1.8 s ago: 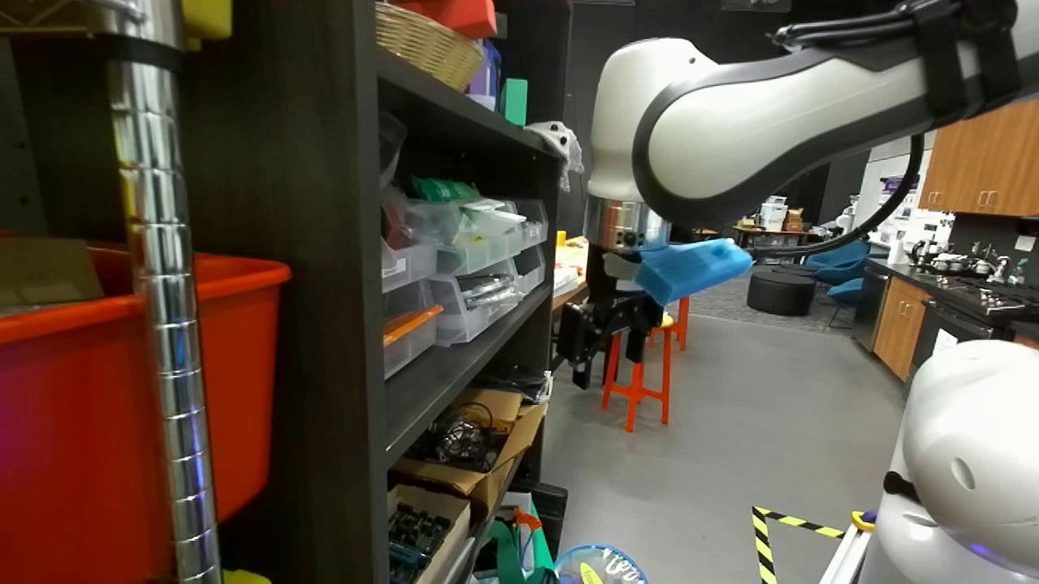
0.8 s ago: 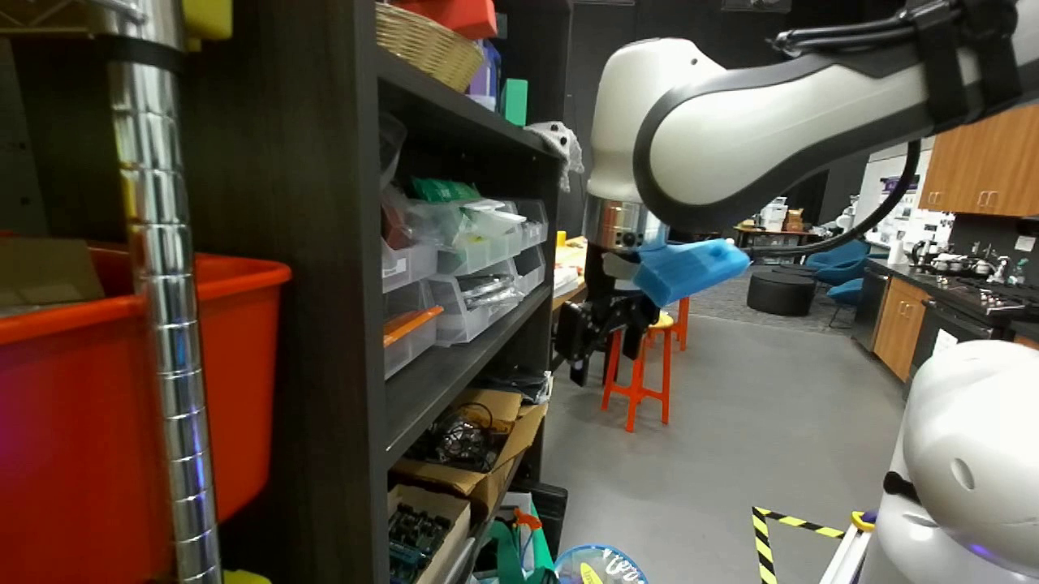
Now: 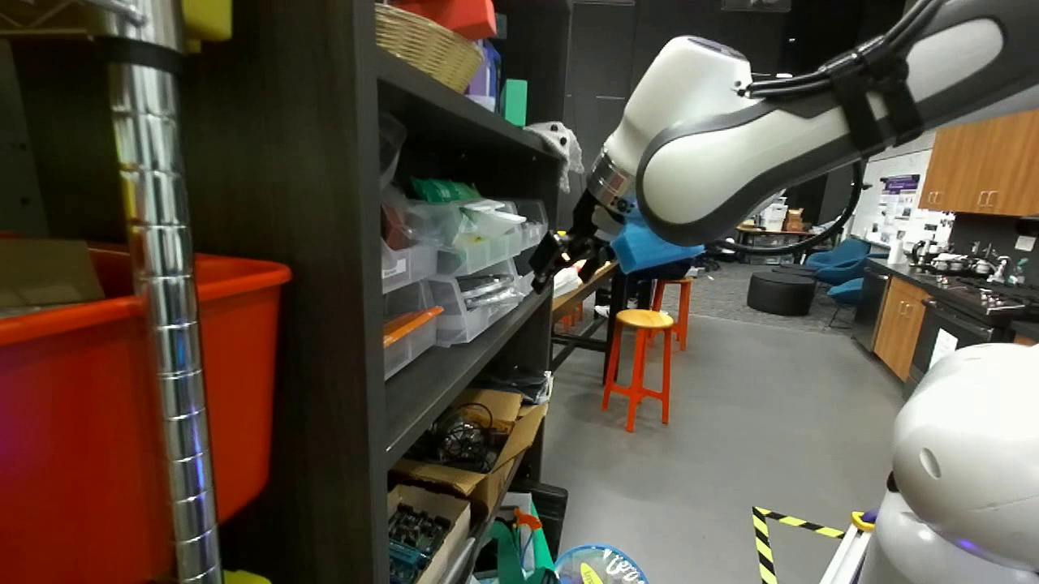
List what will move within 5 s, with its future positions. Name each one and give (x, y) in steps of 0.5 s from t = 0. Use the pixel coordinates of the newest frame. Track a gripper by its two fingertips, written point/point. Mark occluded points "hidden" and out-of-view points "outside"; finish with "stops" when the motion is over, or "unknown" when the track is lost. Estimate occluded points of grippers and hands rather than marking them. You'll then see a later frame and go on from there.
gripper: (579, 281)/(537, 291) (584, 261)/(555, 277) (580, 259)/(551, 275) (566, 245)/(542, 267) (565, 225)/(546, 248) (565, 226)/(547, 249) (535, 246)/(523, 263) (544, 234)/(532, 242) (540, 221)/(524, 228) (528, 219)/(509, 229) (525, 214)/(505, 224)

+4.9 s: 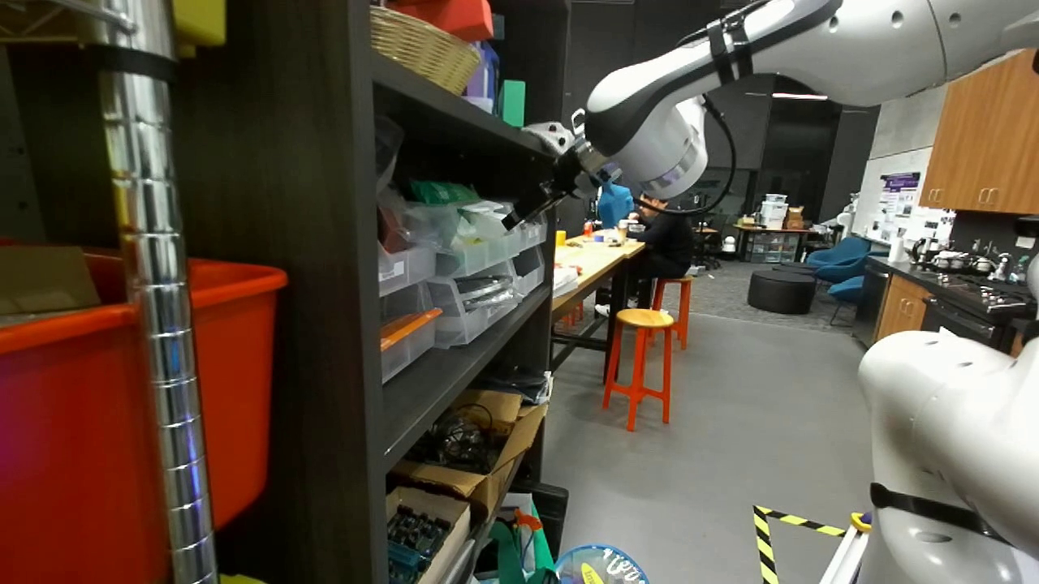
white paper towel: (490, 217) (488, 219) (487, 220) (488, 221) (491, 222) (493, 223) (507, 217) (527, 206) (548, 196) (541, 175) (539, 143)
gripper: (526, 216)/(506, 226) (519, 215)/(499, 225) (515, 217)/(494, 227) (506, 227)/(495, 232) (501, 230)/(500, 230) (510, 232)/(509, 233) (533, 233)/(532, 233) (552, 230)/(551, 230) (571, 209)/(571, 209) (565, 193)/(564, 193) (561, 159)/(560, 159)

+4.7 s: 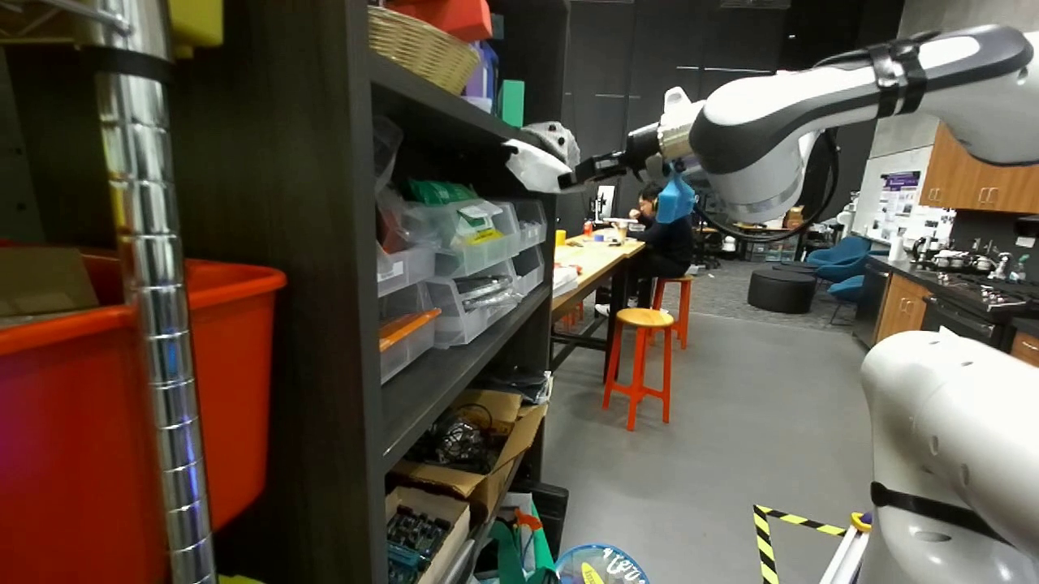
white paper towel: (537, 167) (539, 131) (539, 98) (526, 91) (513, 85) (502, 90) (492, 78) (484, 79) (489, 88) (497, 97) (523, 118)
gripper: (559, 183)/(559, 183) (566, 149)/(565, 149) (564, 118)/(564, 118) (556, 114)/(555, 115) (538, 104)/(537, 104) (524, 115)/(523, 116) (511, 101)/(511, 101) (504, 101)/(503, 102) (493, 118)/(492, 119) (489, 112)/(489, 112) (475, 122)/(474, 122)

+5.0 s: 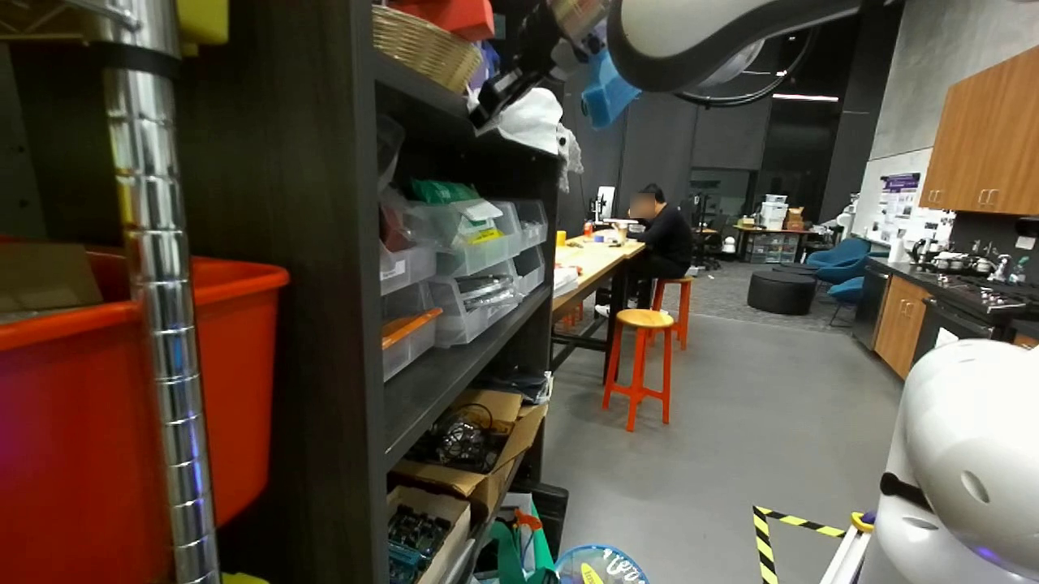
white paper towel: (523, 118) (521, 122) (519, 125) (520, 125) (523, 120) (528, 123) (532, 125) (533, 128) (520, 137) (507, 146) (499, 142)
gripper: (475, 122)/(474, 122) (473, 122)/(472, 122) (471, 125)/(470, 126) (476, 117)/(475, 118) (493, 116)/(493, 116) (521, 127)/(521, 127) (541, 128)/(541, 129) (541, 122)/(540, 122) (516, 113)/(515, 114) (490, 137)/(490, 137) (486, 145)/(485, 146)

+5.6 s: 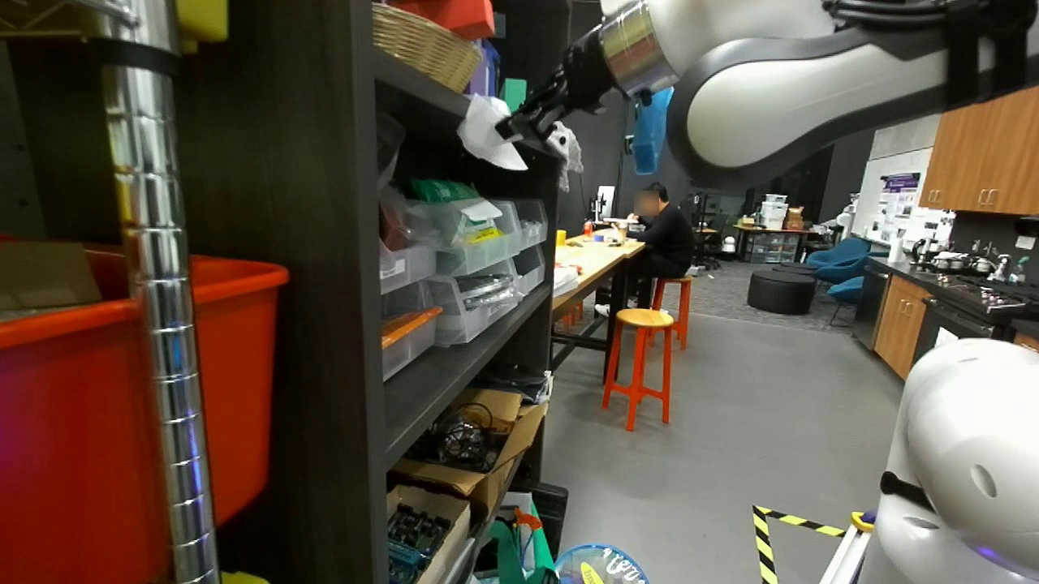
white paper towel: (490, 133) (499, 116) (529, 101) (557, 93) (572, 87) (566, 97) (559, 107) (551, 116) (543, 123) (540, 136) (538, 144)
gripper: (500, 131)/(499, 132) (516, 93)/(515, 94) (544, 75)/(543, 76) (572, 68)/(571, 68) (589, 62)/(588, 63) (583, 74)/(582, 74) (573, 80)/(573, 80) (561, 91)/(561, 91) (550, 97)/(550, 97) (528, 117)/(527, 116) (525, 119)/(524, 119)

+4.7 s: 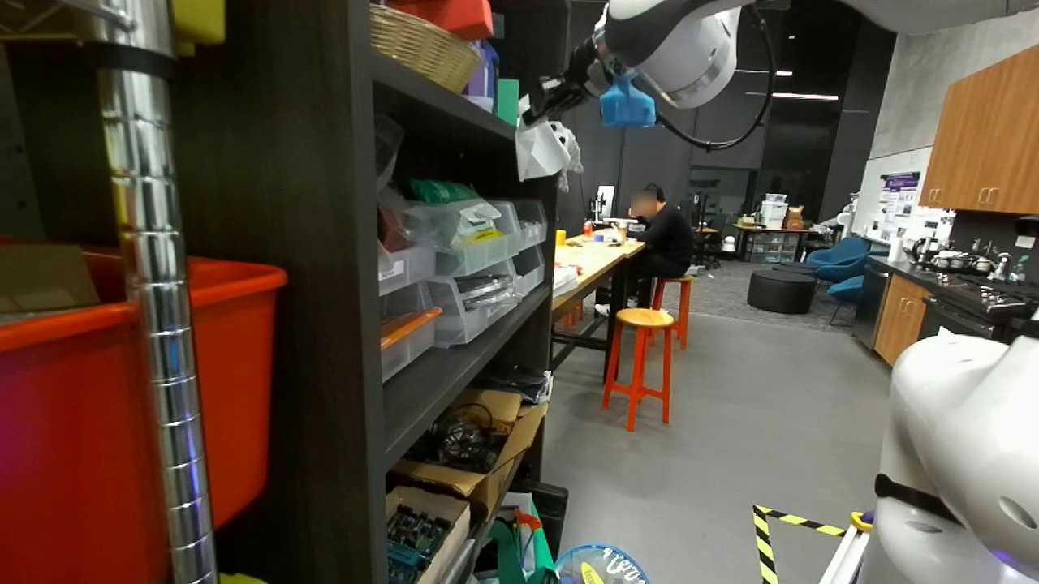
white paper towel: (541, 143) (537, 144) (532, 146) (526, 147) (521, 150) (509, 158) (482, 175) (481, 183) (508, 162) (538, 139) (560, 122)
gripper: (526, 121)/(525, 121) (524, 120)/(523, 120) (521, 119)/(520, 119) (510, 119)/(510, 120) (497, 114)/(496, 114) (480, 127)/(480, 127) (459, 139)/(458, 140) (458, 160)/(458, 161) (520, 151)/(520, 151) (551, 124)/(550, 124) (550, 84)/(549, 84)

